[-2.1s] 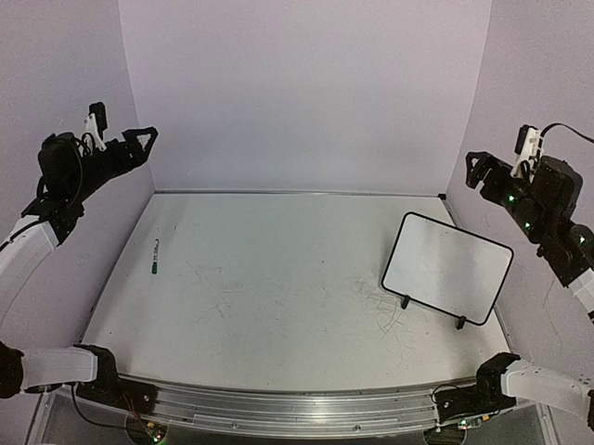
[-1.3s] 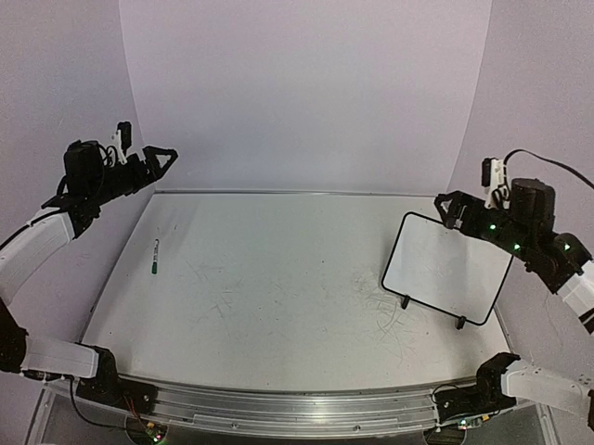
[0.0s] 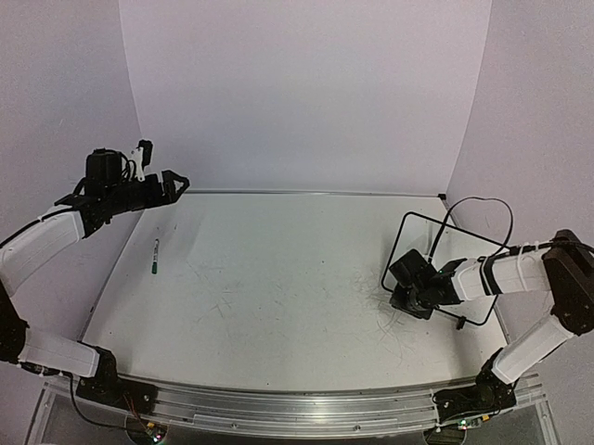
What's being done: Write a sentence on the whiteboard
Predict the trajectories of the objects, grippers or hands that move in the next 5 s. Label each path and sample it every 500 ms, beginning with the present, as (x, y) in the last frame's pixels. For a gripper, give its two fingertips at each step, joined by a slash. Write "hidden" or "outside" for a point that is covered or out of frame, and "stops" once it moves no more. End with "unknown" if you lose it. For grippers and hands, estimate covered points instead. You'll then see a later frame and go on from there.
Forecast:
black-framed whiteboard: (447, 268) (447, 267) (417, 264) (351, 259) (311, 260) (303, 262) stops
white marker: (156, 255) (156, 255) (156, 255) (156, 255) (156, 255) (156, 255) (156, 255) (156, 255) (156, 255) (156, 242) (155, 210)
green marker cap: (154, 268) (154, 268) (154, 268) (154, 268) (154, 268) (154, 268) (154, 268) (154, 268) (154, 268) (154, 257) (153, 229)
robot's left gripper: (162, 190)/(188, 183) (163, 193)/(190, 188) (163, 193)/(190, 189) (162, 192)/(189, 188) (158, 190)/(185, 185) (154, 197)/(183, 192) (140, 243)/(172, 234) (141, 264)/(163, 260) (144, 266)/(161, 264) (152, 264)/(158, 263) (150, 261)/(152, 261)
robot's right gripper: (399, 299)/(410, 304) (402, 301)/(408, 303) (391, 301)/(396, 302) (332, 308)/(336, 307) (292, 317)/(297, 316) (281, 318)/(308, 310) (321, 259)/(356, 252) (355, 233)/(390, 225) (364, 204)/(401, 207) (394, 190)/(427, 203) (373, 198)/(413, 199)

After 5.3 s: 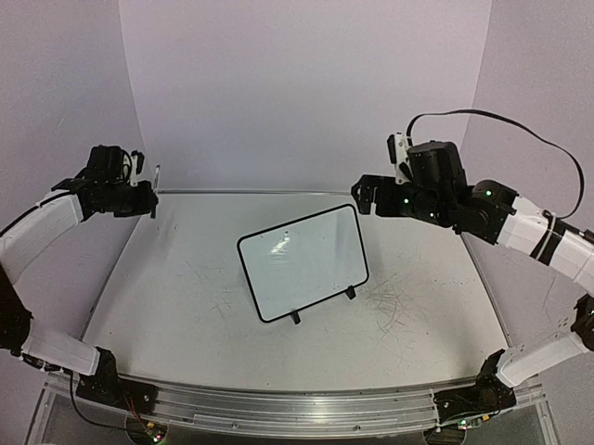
white marker: (155, 189) (225, 198) (279, 210) (288, 222) (301, 219) (318, 210) (313, 200) (308, 198) (303, 189) (298, 180) (339, 168)
green marker cap: (153, 210) (211, 222) (257, 235) (266, 243) (280, 237) (292, 221) (289, 210) (285, 208) (282, 199) (278, 191) (265, 187)
robot's left gripper: (155, 203)/(157, 202) (238, 184)/(240, 185) (268, 223)/(270, 225) (274, 233)/(276, 235) (264, 221)/(278, 239) (291, 214)/(285, 213) (304, 231)/(299, 226) (301, 225)/(299, 224) (286, 201)/(285, 201) (284, 196)/(284, 197) (283, 196)/(283, 196)
robot's right gripper: (352, 191)/(391, 193) (296, 163)/(323, 170) (278, 200)/(294, 205) (282, 221)/(284, 221) (296, 223)/(297, 224) (321, 203)/(321, 201) (318, 194)/(318, 192) (323, 202)/(323, 200) (319, 196)/(321, 191) (294, 173)/(297, 178) (290, 175)/(291, 177)

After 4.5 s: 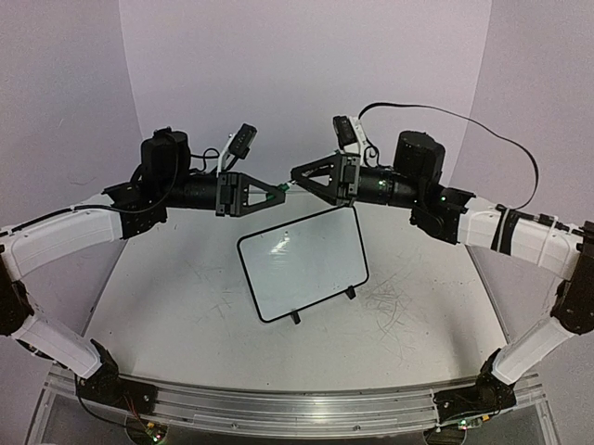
white marker: (298, 180) (342, 168) (386, 155) (394, 160) (394, 171) (394, 173) (394, 175) (391, 181) (381, 191) (301, 206) (297, 195)
green marker cap: (278, 190) (264, 187) (251, 184) hidden hidden hidden hidden (180, 298) stops
robot's left gripper: (284, 197)/(284, 197) (283, 196)/(283, 196) (262, 192)/(262, 192) (195, 211)/(198, 210) (194, 275)/(197, 274) (184, 290)/(187, 290) (178, 301)/(184, 302) (173, 298)/(188, 301) (188, 212)/(215, 209) (266, 187)/(272, 185) (282, 211)/(284, 211)
robot's right gripper: (293, 173)/(295, 179) (291, 175)/(291, 177) (384, 146)/(384, 148) (389, 163)/(390, 165) (391, 166)/(392, 167) (391, 168)/(391, 170) (391, 171)/(391, 172) (390, 177)/(390, 178) (370, 190)/(371, 191) (289, 209)/(290, 209) (283, 200)/(284, 200)

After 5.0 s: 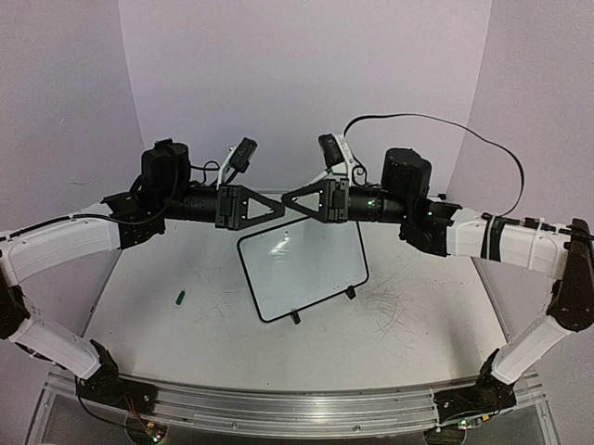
white marker: (297, 195) (296, 197) (296, 207) (295, 215) (294, 219) (294, 220) (293, 226) (291, 239) (289, 246) (291, 245) (329, 219)
robot's left gripper: (282, 211)/(284, 211) (286, 216)/(286, 217) (284, 228)/(284, 228) (285, 234)/(285, 234) (284, 240)/(284, 240) (283, 239)/(284, 240) (282, 244)/(282, 244) (278, 258)/(278, 258) (277, 266)/(277, 266) (277, 266)/(277, 267) (226, 207)/(244, 209)
robot's right gripper: (283, 200)/(284, 200) (281, 201)/(282, 202) (295, 210)/(296, 214) (288, 215)/(288, 218) (286, 219)/(286, 221) (283, 222)/(283, 223) (285, 217)/(286, 219) (291, 239)/(291, 238) (284, 251)/(284, 250) (283, 251)/(283, 251) (329, 221)/(330, 221)

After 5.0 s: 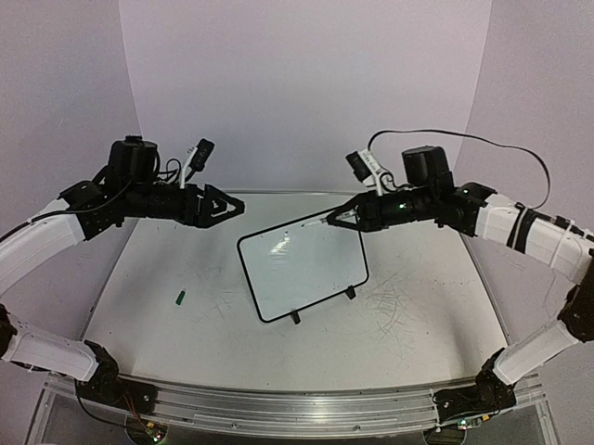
white marker: (329, 219) (383, 198) (405, 191) (401, 191) (386, 188) (358, 197) (325, 209) (301, 225) (282, 246) (282, 241) (286, 235)
robot's left gripper: (226, 207)/(244, 209) (203, 246)/(226, 235) (216, 259)/(237, 247) (232, 263)/(247, 257) (237, 267)/(249, 266) (240, 266)/(247, 266) (249, 261)/(250, 261) (251, 261)/(251, 261) (252, 261)/(252, 261) (241, 254)/(245, 257) (239, 255)/(243, 258)
robot's right gripper: (329, 221)/(330, 221) (388, 198)/(390, 198) (407, 194)/(409, 194) (398, 189)/(400, 189) (385, 186)/(387, 186) (341, 211)/(343, 209) (307, 220)/(308, 218) (298, 223)/(300, 220) (275, 249)/(277, 247) (275, 242)/(277, 240) (282, 234)/(284, 231)

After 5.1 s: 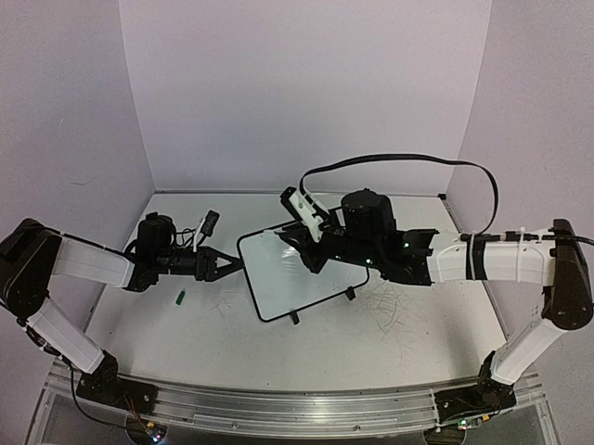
white marker: (287, 234) (282, 238) (278, 243) (273, 247) (272, 247) stops
robot's left gripper: (237, 262)/(242, 265) (239, 266)/(242, 267) (249, 275)/(250, 276) stops
robot's right gripper: (282, 235)/(283, 233) (279, 237)/(281, 235) (273, 242)/(275, 240) (269, 248)/(271, 246) stops

